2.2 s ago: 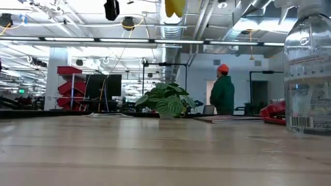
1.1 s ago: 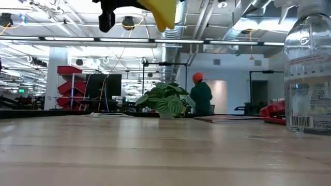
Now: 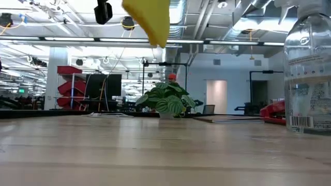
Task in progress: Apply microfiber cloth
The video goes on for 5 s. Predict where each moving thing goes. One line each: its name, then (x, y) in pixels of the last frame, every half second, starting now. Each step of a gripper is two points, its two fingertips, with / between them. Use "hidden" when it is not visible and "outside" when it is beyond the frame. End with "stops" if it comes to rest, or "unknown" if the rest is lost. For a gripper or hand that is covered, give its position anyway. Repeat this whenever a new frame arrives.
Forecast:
yellow microfiber cloth: (152, 17) (152, 15) (153, 13) (152, 13) (154, 16) (161, 15) hidden hidden (155, 6) (153, 2) (146, 9)

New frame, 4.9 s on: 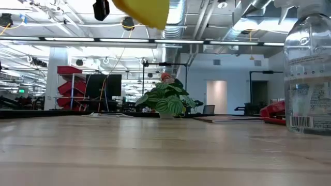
yellow microfiber cloth: (146, 9) hidden hidden (150, 8) (157, 5) (156, 5) (154, 3) (152, 9) (142, 14) (148, 18) (151, 14)

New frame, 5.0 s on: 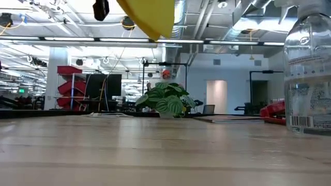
yellow microfiber cloth: (151, 14) (159, 27) (167, 40) (181, 88) (213, 116) (216, 110) stops
left gripper: outside outside (123, 24)/(121, 17) (120, 27)/(119, 20) (116, 29)/(116, 22) outside outside outside outside outside outside
right gripper: outside outside (149, 17)/(152, 11) (178, 69)/(178, 64) (226, 106)/(220, 102) outside outside outside outside outside outside

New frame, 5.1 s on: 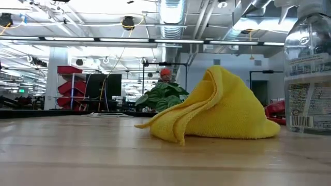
yellow microfiber cloth: (216, 110) (216, 110) (216, 110) (216, 110) (216, 110) (216, 110) (216, 110) (216, 110) (211, 110) (193, 92) (171, 69)
black smartphone: hidden hidden hidden (149, 14) (141, 15) (130, 13) (120, 22) (110, 37) (108, 39) (111, 29) (116, 16)
left gripper: outside outside outside (139, 4)/(136, 0) (128, 13)/(129, 3) (122, 25)/(119, 10) (110, 33)/(109, 22) (102, 46)/(103, 37) (101, 49)/(102, 40) (107, 36)/(107, 29) (113, 21)/(113, 15)
right gripper: outside outside outside (172, 6)/(169, 1) (162, 8)/(159, 2) (153, 8)/(151, 0) (168, 30)/(172, 21) (196, 77)/(213, 74) (205, 98)/(216, 96) outside outside

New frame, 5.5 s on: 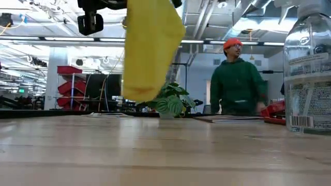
yellow microfiber cloth: (150, 45) (161, 41) (165, 43) (170, 44) (164, 39) (172, 43) (169, 40) (159, 35) (156, 36) (169, 47) (173, 55)

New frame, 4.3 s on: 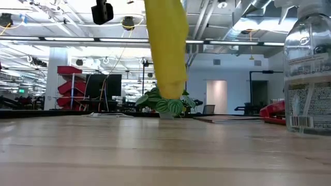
yellow microfiber cloth: (167, 44) (171, 52) (176, 59) (183, 69) (184, 63) (201, 63) (194, 63) (183, 72) (165, 119) (165, 121) (164, 122)
black smartphone: hidden hidden hidden hidden (107, 57) (102, 79) (83, 107) (79, 110) (95, 122) stops
left gripper: outside outside outside outside (100, 63)/(103, 56) (99, 87)/(104, 81) (79, 110)/(85, 101) (66, 111)/(85, 81) (71, 79)/(77, 50) (89, 37)/(83, 14) (100, 25)/(95, 8)
right gripper: outside outside outside (155, 5)/(156, 1) outside outside outside (180, 22)/(181, 17) (203, 10)/(192, 0) (212, 12)/(218, 0) (230, 20)/(237, 2)

